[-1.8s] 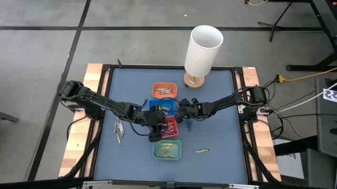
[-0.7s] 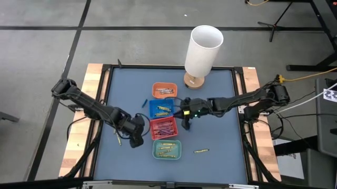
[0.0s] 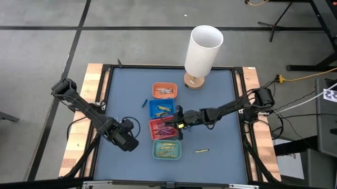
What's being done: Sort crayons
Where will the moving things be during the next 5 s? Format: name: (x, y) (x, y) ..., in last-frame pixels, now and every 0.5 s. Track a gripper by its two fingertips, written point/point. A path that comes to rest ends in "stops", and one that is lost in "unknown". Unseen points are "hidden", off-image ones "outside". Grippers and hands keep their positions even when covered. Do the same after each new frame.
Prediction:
white crayon: hidden hidden hidden hidden (121, 129) (121, 129) (121, 129) (125, 129) (131, 128) (136, 128) hidden
white crayon: hidden hidden hidden (122, 127) (122, 127) (122, 127) (122, 127) (127, 127) (136, 126) (146, 125) hidden
robot's left gripper: (127, 139)/(129, 141) (120, 140)/(123, 141) (117, 141)/(120, 142) (118, 141)/(121, 142) (118, 140)/(121, 141) (118, 139)/(121, 140) (118, 140)/(121, 140) (119, 140)/(121, 141) (120, 140)/(120, 140) (124, 139)/(124, 139) (136, 130)/(136, 131)
robot's right gripper: (165, 124)/(165, 124) (165, 123)/(165, 123) (164, 125)/(165, 121) (171, 123)/(171, 119) (182, 119)/(182, 114) (187, 117)/(187, 113) (188, 117)/(188, 113) (189, 118)/(189, 113) (190, 118)/(190, 113) (192, 118)/(192, 113) (193, 117)/(193, 112)

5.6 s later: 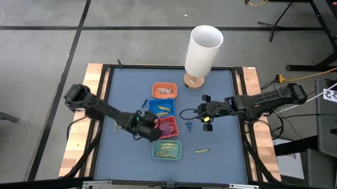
robot's left gripper: (155, 123)/(155, 123) (160, 111)/(160, 111) (160, 109)/(160, 110) (159, 109)/(160, 112) (145, 112)/(148, 115) (139, 121)/(142, 122) (138, 123)/(141, 125) (137, 124)/(141, 126) (136, 126)/(139, 128) stops

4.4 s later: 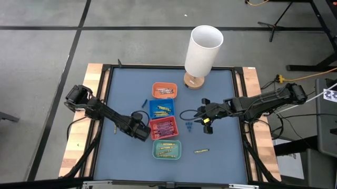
robot's left gripper: (135, 126)/(138, 127) (136, 126)/(137, 127) (136, 126)/(136, 126) (144, 108)/(145, 108) (166, 94)/(166, 95) (164, 89)/(165, 89) (164, 87)/(165, 90) (164, 87)/(165, 90) (164, 87)/(165, 90) (164, 87)/(165, 90) (167, 88)/(168, 91)
robot's right gripper: (194, 121)/(194, 117) (194, 121)/(194, 117) (194, 121)/(194, 117) (194, 121)/(194, 117) (195, 123)/(195, 119) (195, 124)/(195, 120) (199, 141)/(198, 136) (205, 153)/(205, 148) (205, 151)/(204, 147) stops

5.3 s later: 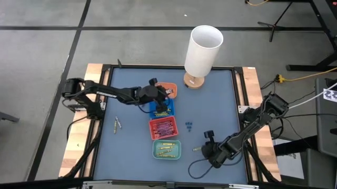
yellow crayon: (200, 149) (189, 134) (179, 120) (168, 109) (162, 108) (161, 109) stops
yellow crayon: (115, 127) (115, 127) (115, 127) hidden hidden hidden hidden hidden hidden hidden (142, 118)
white crayon: (118, 122) hidden hidden hidden hidden hidden hidden hidden (141, 131) (147, 135) (148, 135)
robot's left gripper: (169, 90)/(170, 94) (165, 101)/(166, 105) (143, 116)/(144, 118) (124, 126)/(126, 129) (119, 132)/(121, 134) (113, 128)/(116, 130) (115, 129)/(117, 130) (116, 130)/(116, 130) (117, 130)/(117, 130) (125, 131)/(125, 131) (142, 123)/(142, 123)
robot's right gripper: (203, 147)/(203, 147) (201, 138)/(201, 137) (186, 120)/(186, 119) (172, 109)/(172, 109) (164, 107)/(164, 106) (164, 108)/(164, 107) (164, 110)/(163, 106) (170, 108)/(169, 104) (187, 103)/(187, 98) (207, 105)/(207, 101) (212, 108)/(212, 104)

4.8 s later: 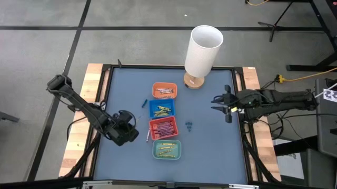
yellow crayon: (136, 121) (152, 114) (160, 106) stops
robot's left gripper: (134, 127)/(134, 127) (152, 116)/(152, 116) (160, 107)/(160, 107) (162, 108)/(162, 108) (161, 107)/(162, 107) (160, 107)/(162, 110) (147, 132)/(149, 134) (147, 136)/(149, 139) stops

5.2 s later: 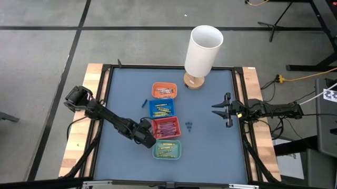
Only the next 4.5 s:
white crayon: hidden hidden (150, 135) hidden (162, 92) (163, 92) (163, 93) stops
robot's left gripper: (147, 137)/(147, 137) (146, 138)/(146, 138) (145, 138)/(145, 138) (152, 121)/(152, 121) (162, 94)/(162, 94) (161, 90)/(161, 91) (161, 90)/(162, 93) (161, 90)/(162, 93) (157, 96)/(158, 98) (148, 121)/(150, 123)

